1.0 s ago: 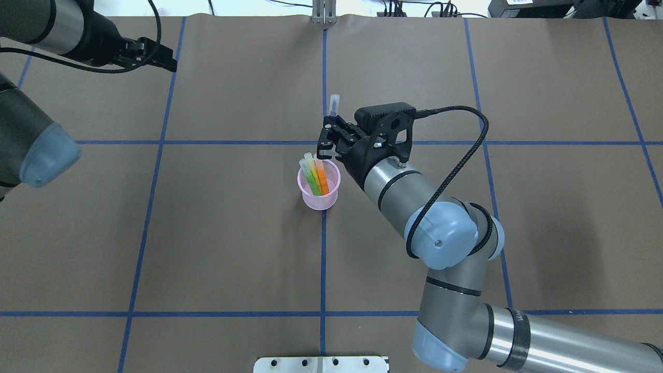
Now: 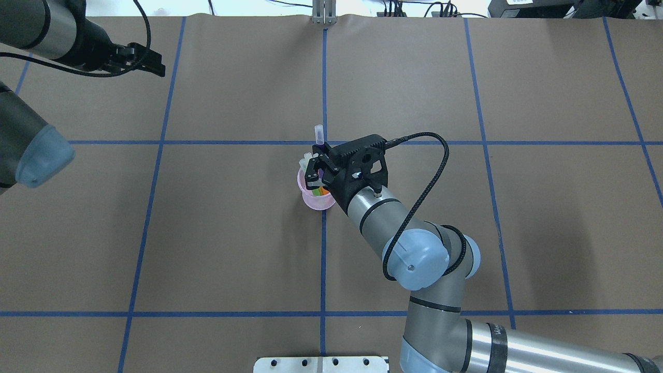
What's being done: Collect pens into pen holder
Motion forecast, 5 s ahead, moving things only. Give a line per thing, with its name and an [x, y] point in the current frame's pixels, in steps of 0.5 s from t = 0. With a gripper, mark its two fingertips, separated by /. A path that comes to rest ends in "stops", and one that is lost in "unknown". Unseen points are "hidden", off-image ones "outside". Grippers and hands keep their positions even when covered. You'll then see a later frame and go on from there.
purple highlighter pen: [319, 154] [319, 172] [319, 178] stops
robot's left gripper: [123, 71]/[164, 72] [122, 70]/[163, 71] [88, 59]/[131, 64] outside/[40, 46] outside outside outside outside outside stops
robot's right gripper: [315, 149]/[322, 147] [309, 154]/[327, 148] [304, 155]/[346, 141] [402, 138]/[444, 124] [552, 112]/[596, 98] [662, 142]/outside outside outside outside stops

